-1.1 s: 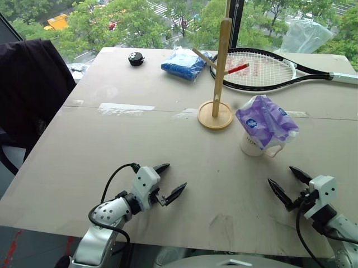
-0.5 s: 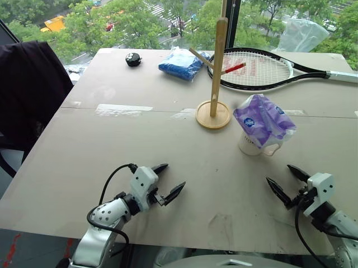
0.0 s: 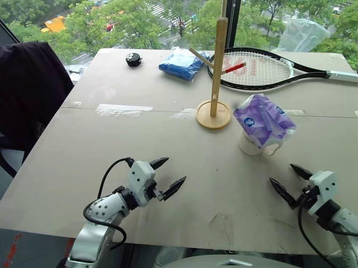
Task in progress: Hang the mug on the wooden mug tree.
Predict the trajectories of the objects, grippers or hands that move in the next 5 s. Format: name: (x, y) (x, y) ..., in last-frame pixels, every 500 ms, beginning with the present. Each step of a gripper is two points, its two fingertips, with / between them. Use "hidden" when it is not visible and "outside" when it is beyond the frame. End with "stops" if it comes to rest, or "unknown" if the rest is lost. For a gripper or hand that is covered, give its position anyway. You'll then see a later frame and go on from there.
purple tissue pack: (265, 121) (265, 121) (261, 121) (275, 115) (295, 108) (328, 113) (342, 131) (346, 138) stops
pale pink HOME mug: (257, 134) (257, 134) (257, 134) (257, 134) (257, 134) (257, 134) (254, 132) (252, 132) stops
left gripper: (169, 158)/(186, 176) (183, 128)/(199, 154) (190, 118)/(206, 145) (195, 115)/(211, 143) (202, 112)/(217, 142) (218, 113)/(231, 145) (225, 126)/(235, 155) (225, 133)/(236, 160) (222, 136)/(234, 163) (221, 136)/(233, 162) (216, 120)/(234, 143)
right gripper: (269, 178)/(290, 164) (282, 122)/(304, 101) (251, 130)/(269, 112) (270, 123)/(283, 109) (295, 113)/(302, 107) (323, 115)/(329, 113) (307, 131)/(320, 127) (283, 142)/(298, 138) (262, 147)/(275, 144) (261, 142)/(267, 140) (263, 135)/(267, 129)

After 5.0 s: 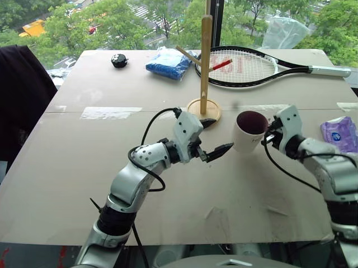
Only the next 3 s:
pale pink HOME mug: (250, 131) (240, 105) (229, 86) (219, 80) (214, 88) (216, 92) (220, 93)
left gripper: (216, 120)/(234, 143) (202, 106)/(226, 123) (191, 97)/(219, 110) (187, 93)/(216, 104) (186, 92)/(216, 103) (178, 114)/(206, 126) (164, 157)/(186, 171)
right gripper: (263, 135)/(267, 129) (255, 99)/(258, 93) (241, 69)/(243, 65) (228, 60)/(231, 50) (221, 67)/(227, 42) (233, 100)/(241, 73) (247, 164)/(255, 145)

